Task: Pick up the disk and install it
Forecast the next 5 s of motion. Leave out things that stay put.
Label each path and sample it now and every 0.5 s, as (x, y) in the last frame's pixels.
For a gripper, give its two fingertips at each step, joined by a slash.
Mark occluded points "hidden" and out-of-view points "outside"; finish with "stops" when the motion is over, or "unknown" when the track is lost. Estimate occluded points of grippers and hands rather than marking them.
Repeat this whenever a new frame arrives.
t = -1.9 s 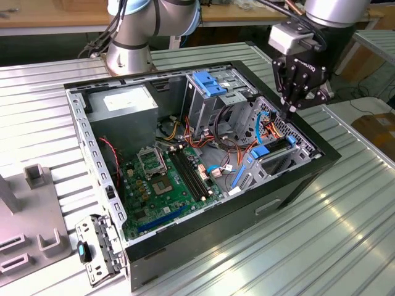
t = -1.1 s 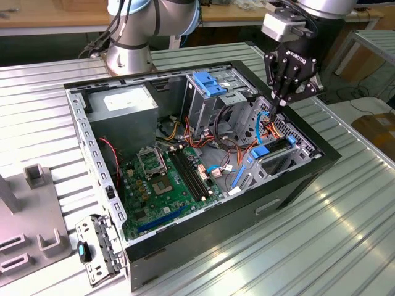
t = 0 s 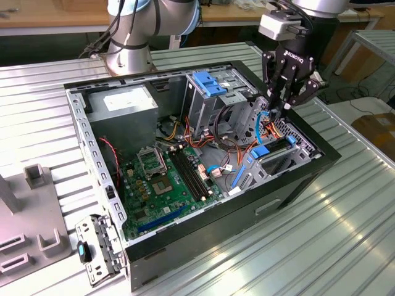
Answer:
blue SATA cable: (262, 123) (262, 123) (262, 123) (261, 123) (262, 124) (265, 129) (266, 131) stops
gripper: (273, 108)/(282, 115) (270, 108)/(279, 115) (271, 109)/(279, 115) (275, 112)/(277, 114) (278, 118)/(280, 119) (284, 127)/(286, 129) (283, 133)/(285, 135) (283, 133)/(285, 135) (280, 135)/(283, 137) stops

